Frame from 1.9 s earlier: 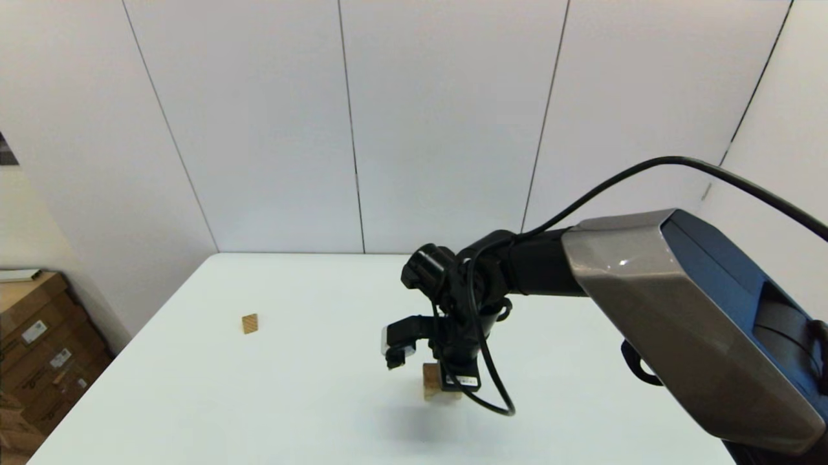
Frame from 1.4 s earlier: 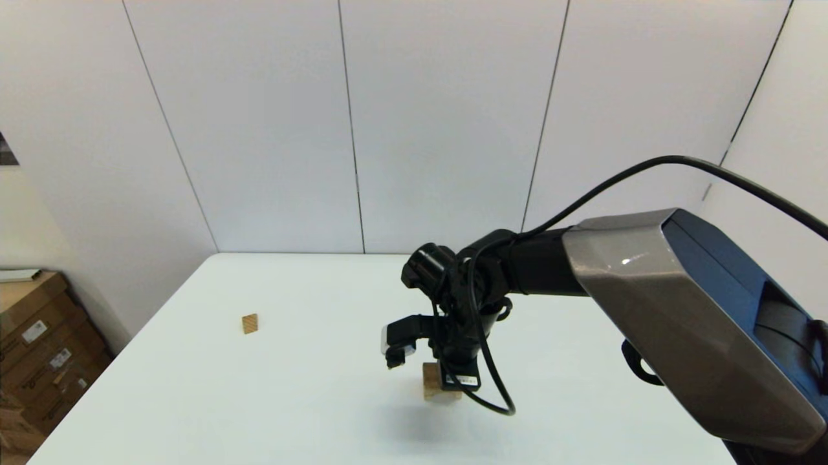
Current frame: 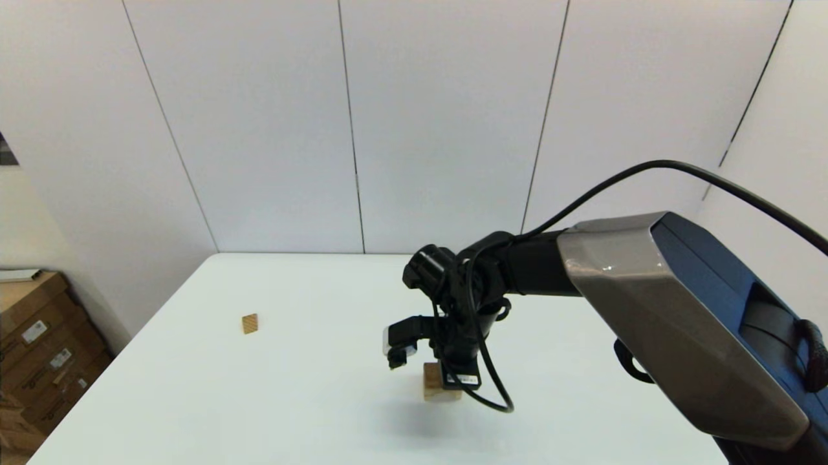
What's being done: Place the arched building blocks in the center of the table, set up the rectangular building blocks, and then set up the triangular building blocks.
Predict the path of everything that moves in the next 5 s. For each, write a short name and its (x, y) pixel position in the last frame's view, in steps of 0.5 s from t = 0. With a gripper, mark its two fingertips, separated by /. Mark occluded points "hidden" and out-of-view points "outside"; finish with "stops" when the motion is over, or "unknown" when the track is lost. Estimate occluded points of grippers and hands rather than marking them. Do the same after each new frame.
robot's right gripper: (446, 378)/(444, 364) (449, 381)/(447, 368) (447, 380)/(445, 367) (444, 382)/(442, 369) (443, 381)/(440, 367) (443, 380)/(441, 367) (445, 381)/(443, 368) (445, 387)/(441, 362) (449, 386)/(443, 340) (512, 287)/(517, 236) (702, 297)/(730, 234)

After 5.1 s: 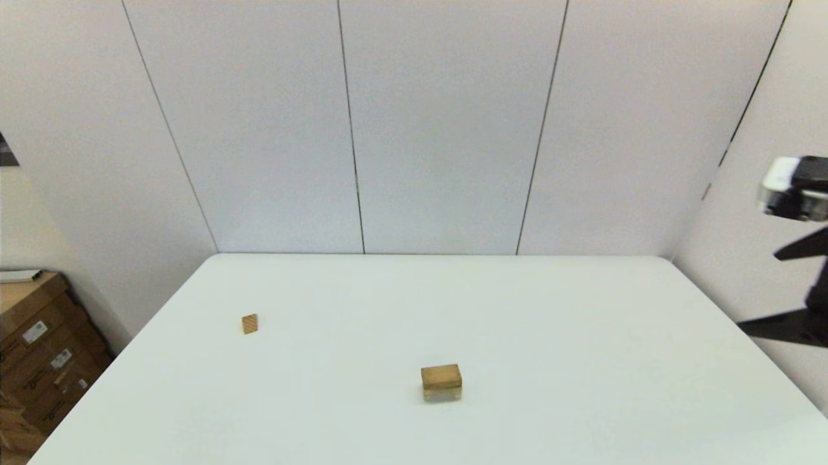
robot's left gripper: outside outside outside outside outside outside outside outside outside outside outside/(67, 420)
robot's right gripper: (731, 312)/(763, 248) outside outside outside outside outside stops

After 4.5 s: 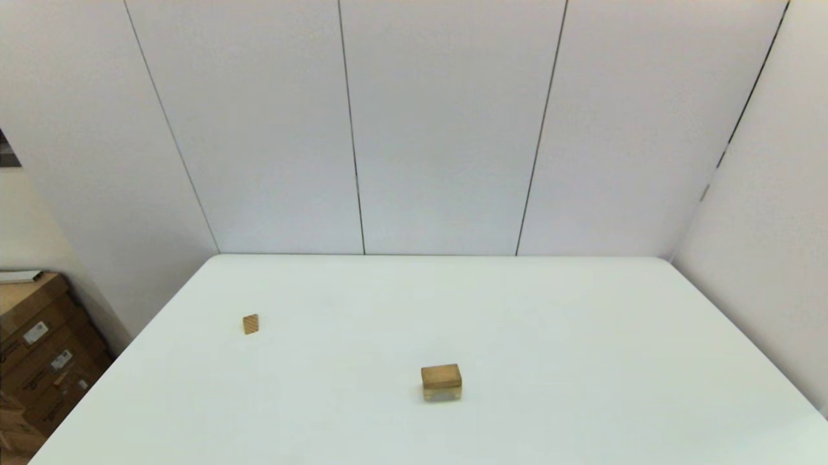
robot's left gripper: outside outside/(73, 410) (97, 331)/(175, 338) (165, 321)/(229, 310) (206, 319)/(258, 301) (220, 328)/(269, 311) (223, 327)/(272, 311) (224, 331)/(272, 314) (232, 328)/(263, 318) (243, 323)/(253, 320) (237, 314)/(247, 311)

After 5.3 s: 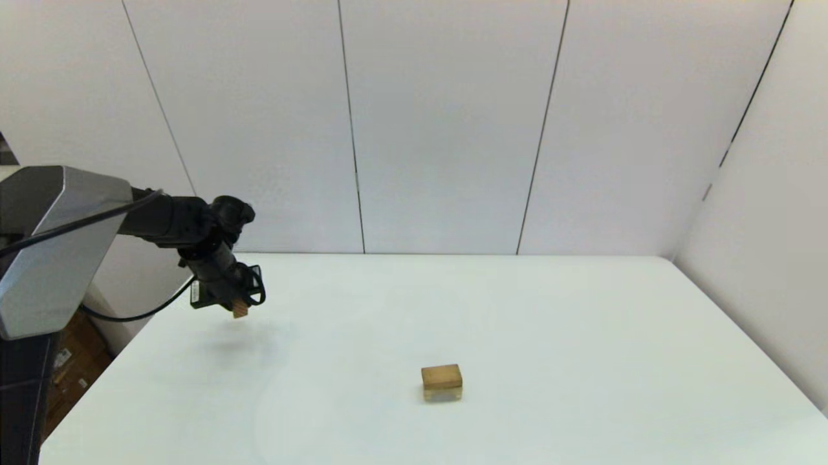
triangular wooden block: (239, 307) (261, 298) (300, 301) (348, 326) (372, 347) hidden (379, 324) (397, 335) (427, 353) (444, 369) (439, 367)
robot's left gripper: (237, 307)/(247, 304) (253, 294)/(265, 293) (293, 294)/(306, 294) (346, 318)/(360, 320) (374, 337)/(388, 342) (373, 335)/(384, 345) (366, 321)/(370, 334) (388, 324)/(390, 337) (425, 348)/(427, 362) (437, 363)/(440, 376) (432, 361)/(436, 372)

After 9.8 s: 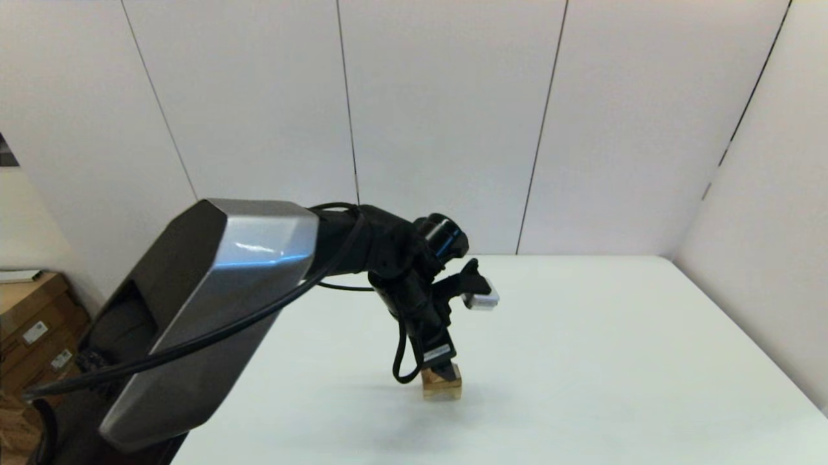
robot's left gripper: (435, 330)/(451, 373) (371, 194)/(401, 245) outside/(36, 216) outside outside outside outside outside outside outside outside

